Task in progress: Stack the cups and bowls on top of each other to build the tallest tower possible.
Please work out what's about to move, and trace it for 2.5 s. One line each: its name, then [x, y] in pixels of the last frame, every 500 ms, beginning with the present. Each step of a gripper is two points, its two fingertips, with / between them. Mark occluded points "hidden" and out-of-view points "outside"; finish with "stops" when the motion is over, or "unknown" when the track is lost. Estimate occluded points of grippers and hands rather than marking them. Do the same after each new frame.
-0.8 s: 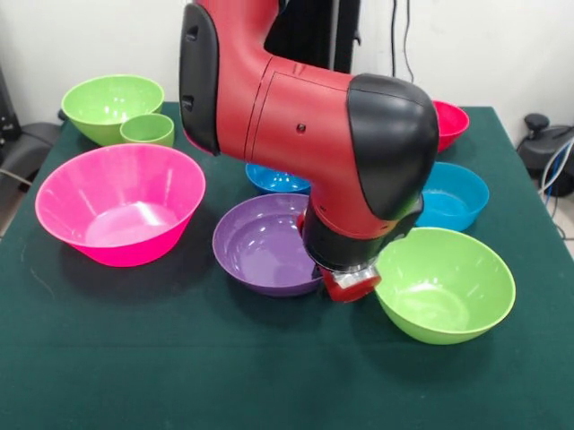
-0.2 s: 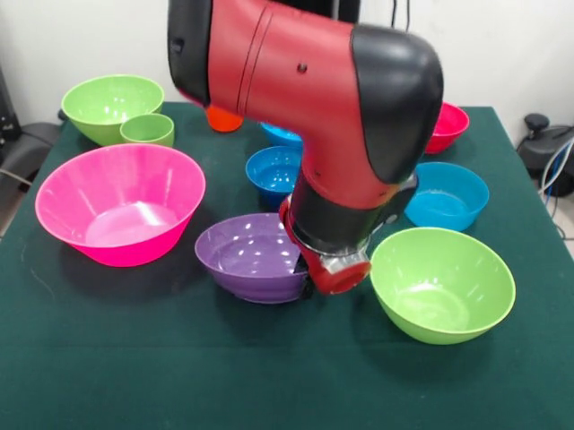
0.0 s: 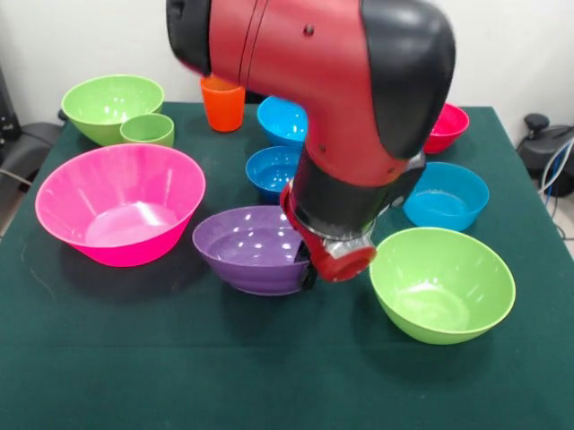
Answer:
purple bowl: [261, 250] [260, 230] [261, 208] [231, 185] [185, 162] [169, 146]
gripper: [298, 281]/[298, 281] [300, 258]/[300, 258] [303, 231]/[303, 231] [278, 209]/[278, 209] [232, 183]/[232, 183] [216, 166]/[216, 166]

